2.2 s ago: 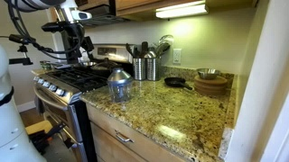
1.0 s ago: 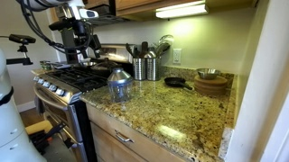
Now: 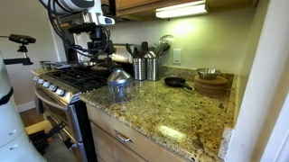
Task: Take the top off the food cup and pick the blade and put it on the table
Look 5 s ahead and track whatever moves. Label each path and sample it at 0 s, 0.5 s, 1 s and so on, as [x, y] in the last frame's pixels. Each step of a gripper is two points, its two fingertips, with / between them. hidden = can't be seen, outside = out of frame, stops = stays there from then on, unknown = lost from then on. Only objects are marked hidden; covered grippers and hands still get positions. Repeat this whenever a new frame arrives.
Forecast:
silver cone-shaped lid: [120, 77] [120, 77] [120, 77] [120, 77] [120, 77] [120, 77] [120, 77] [118, 72] [124, 68] [139, 75] [144, 83]
gripper: [110, 62]/[98, 62] [115, 62]/[103, 62] [118, 66]/[106, 65] [120, 69]/[108, 68] [122, 70]/[111, 69] [122, 71]/[115, 70] [122, 70]/[115, 70] [121, 64]/[113, 64] [127, 59]/[120, 59] [142, 66]/[135, 65] [151, 78]/[145, 75]

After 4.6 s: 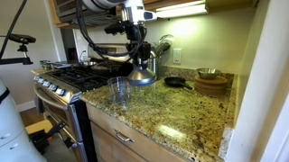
silver cone-shaped lid: [142, 76] [145, 85] [147, 93] [149, 97] stops
gripper: [145, 69]/[138, 67] [152, 80]/[145, 76] [152, 87]/[147, 83] [153, 92]/[148, 87] [153, 89]/[146, 83] [144, 77]/[136, 71] [139, 74]/[130, 68] [139, 74]/[130, 68] [139, 74]/[130, 68] [137, 73]/[129, 67] [130, 68]/[121, 65]

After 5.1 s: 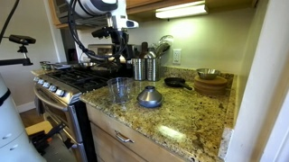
gripper: [129, 67]/[120, 65] [124, 70]/[117, 69] [122, 77]/[116, 75] [121, 80]/[116, 79] [125, 83]/[118, 81] [124, 84]/[121, 84] [123, 85]/[121, 84] [124, 87]/[120, 85] [124, 87]/[119, 85] [123, 87]/[120, 86] [123, 85]/[119, 84]

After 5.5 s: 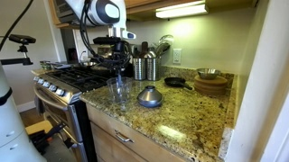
blue-grey chopper blade: [120, 79] [125, 67] [135, 67] [136, 74] [132, 84] [131, 91] [132, 94] [131, 94] stops
gripper: [122, 74]/[118, 74] [126, 62]/[122, 62] [138, 60]/[134, 60] [139, 69]/[135, 69] [134, 80]/[130, 79] [133, 87]/[130, 86] [134, 89]/[131, 88] [132, 90]/[129, 89] [131, 89]/[128, 88] [132, 90]/[129, 89] [133, 91]/[128, 89]

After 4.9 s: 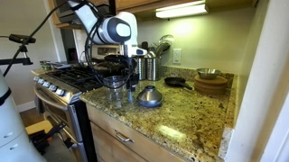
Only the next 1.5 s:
gripper: [133, 91]/[128, 89] [135, 91]/[127, 87] [137, 86]/[129, 83] [138, 74]/[130, 72]

